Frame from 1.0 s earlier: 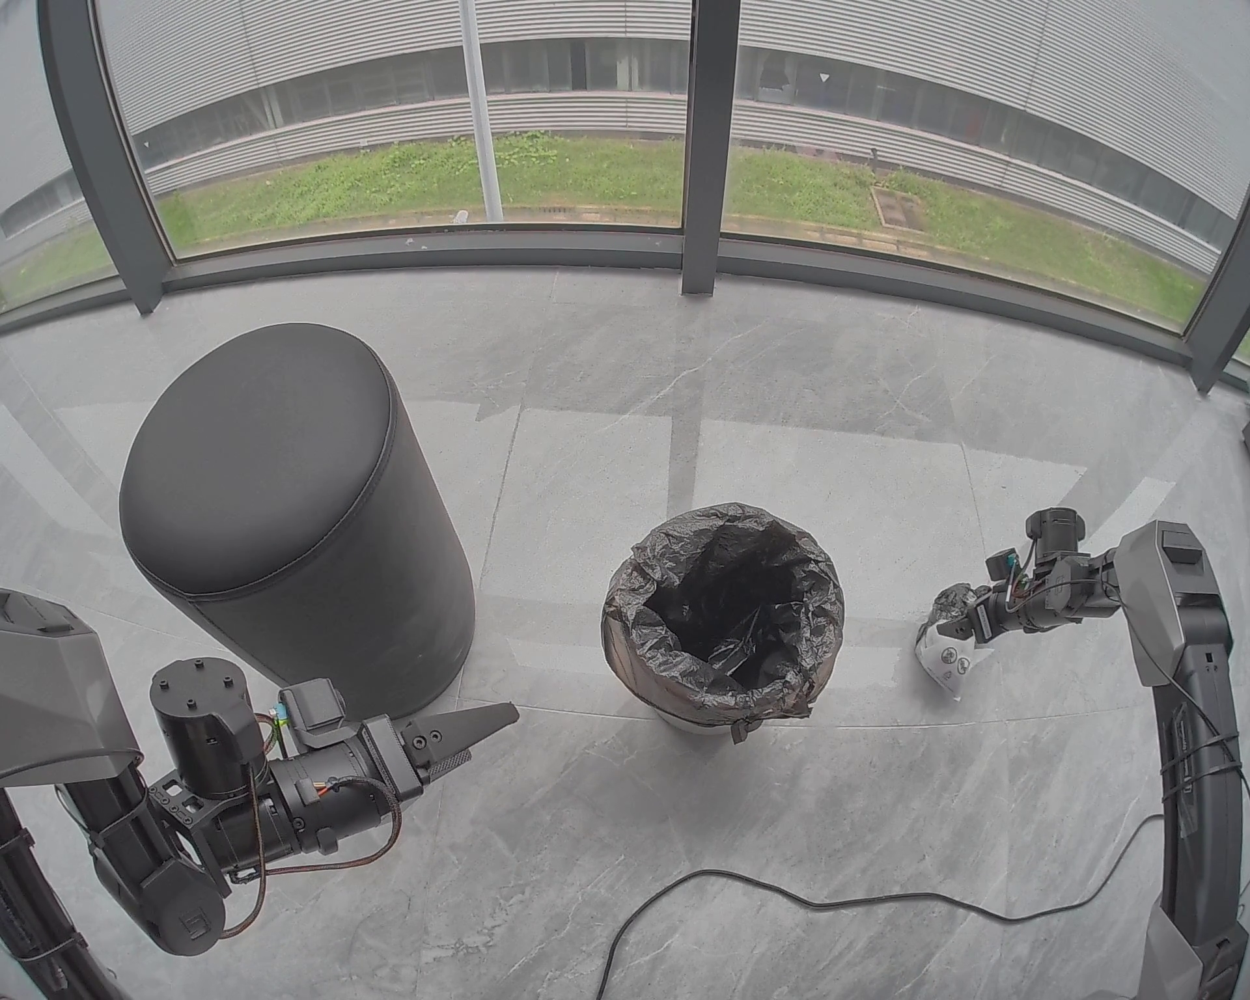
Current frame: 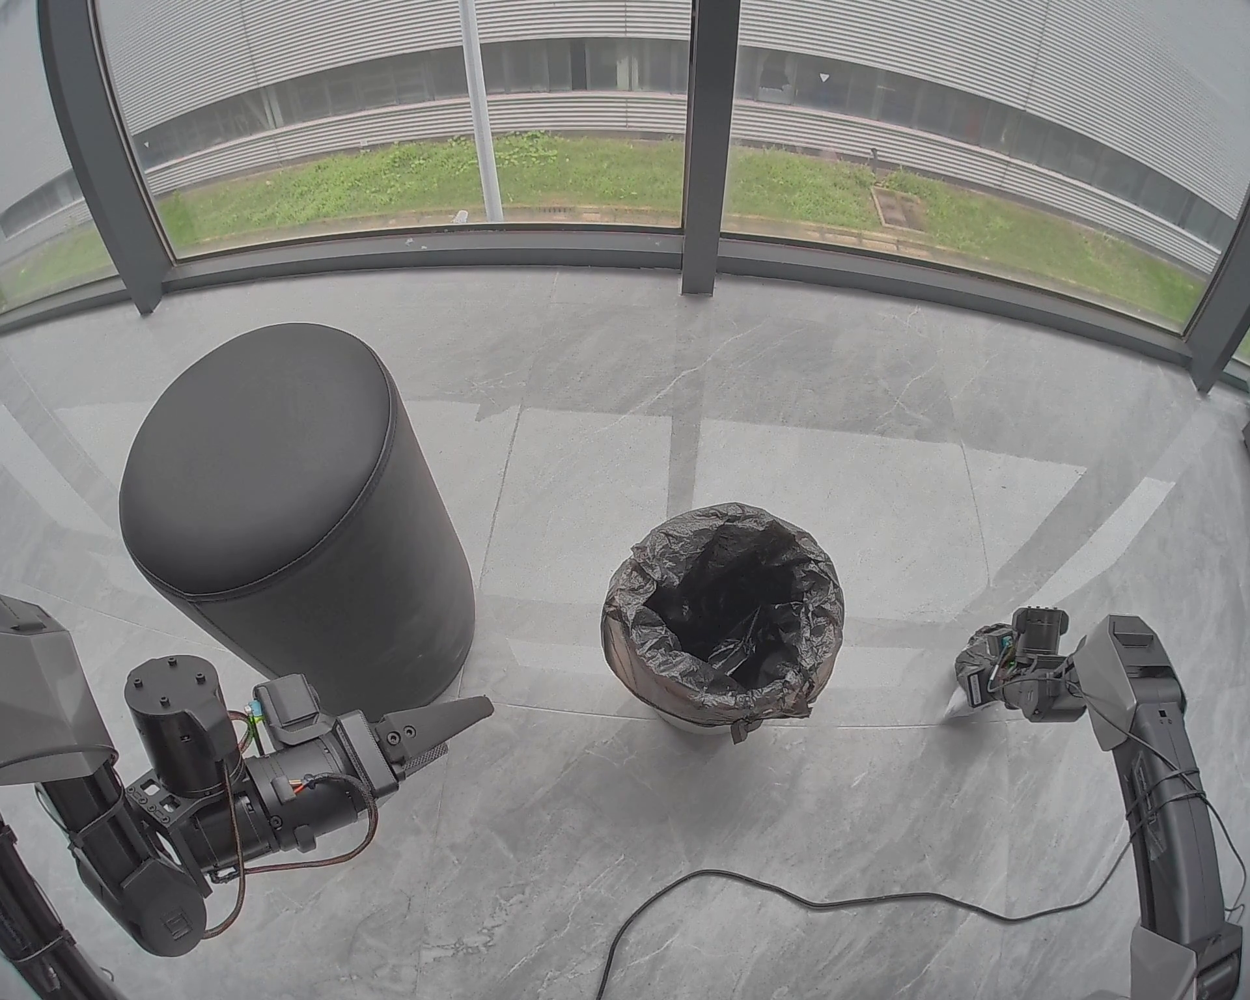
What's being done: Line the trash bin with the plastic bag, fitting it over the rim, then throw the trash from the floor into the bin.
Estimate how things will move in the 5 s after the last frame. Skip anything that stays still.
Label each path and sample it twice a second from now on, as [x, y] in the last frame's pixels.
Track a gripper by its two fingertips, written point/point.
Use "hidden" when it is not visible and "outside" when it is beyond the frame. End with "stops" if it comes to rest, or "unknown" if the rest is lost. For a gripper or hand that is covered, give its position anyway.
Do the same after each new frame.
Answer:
white face mask with clear plastic wrapper: [978, 672] [982, 635] [948, 511] [819, 530] [786, 594] [752, 658] [725, 708] stops
robot's left gripper: [446, 745]/[487, 706] [445, 740]/[485, 702] [438, 726]/[480, 693] [377, 656]/[414, 624] [369, 633]/[402, 602] [365, 638]/[397, 607] [361, 637]/[393, 606] [350, 631]/[383, 611] [275, 645]/[306, 655] [157, 713]/[174, 768] [87, 753]/[116, 813]
robot's right gripper: [966, 672]/[997, 661] [977, 645]/[982, 643] [946, 487]/[952, 486] [801, 534]/[808, 531] [758, 603]/[765, 599] [745, 670]/[757, 661] [713, 696]/[774, 642] [794, 594]/[859, 551] [1116, 530]/[1160, 526] [1249, 537]/outside [1237, 698]/outside

